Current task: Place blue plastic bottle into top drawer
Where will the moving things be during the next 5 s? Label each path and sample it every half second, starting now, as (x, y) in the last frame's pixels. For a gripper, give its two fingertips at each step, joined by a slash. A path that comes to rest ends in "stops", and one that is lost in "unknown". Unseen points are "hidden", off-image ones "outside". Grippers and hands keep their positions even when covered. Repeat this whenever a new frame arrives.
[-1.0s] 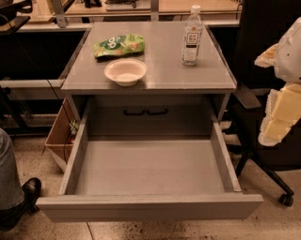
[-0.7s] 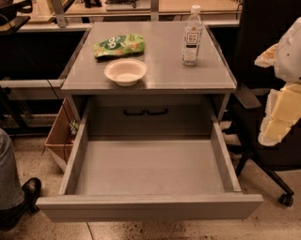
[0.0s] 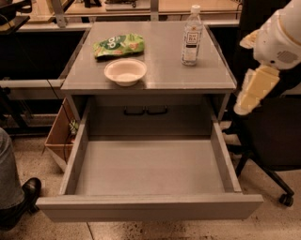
clear plastic bottle with white cap: (192, 37) (192, 37) (192, 37) (192, 37) (192, 37) (192, 37) (192, 37) (194, 36) (196, 34) (197, 32) (196, 37)
robot gripper: (240, 112)/(242, 44) (218, 87)/(224, 29) (209, 77)/(219, 24) (203, 77)/(219, 27) (196, 74)/(217, 28) (187, 65)/(210, 28) (182, 58)/(202, 30) (184, 52)/(198, 34) (185, 47)/(193, 37) (186, 47)/(194, 36) (185, 52)/(193, 40)

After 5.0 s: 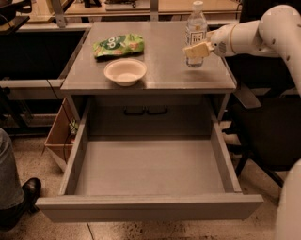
clear plastic bottle with white cap: (196, 37) (194, 46) (194, 54) (194, 66) (195, 88) (192, 105) (187, 120) (183, 132) (178, 142) stops
robot gripper: (185, 52)/(193, 40) (183, 61)/(191, 48) (183, 69)/(191, 56) (183, 82)/(191, 68) (184, 104)/(191, 89) (182, 121)/(189, 106) (180, 136)/(186, 121) (178, 147)/(184, 133) (175, 156)/(181, 143) (173, 157)/(180, 144) (171, 154)/(179, 141)

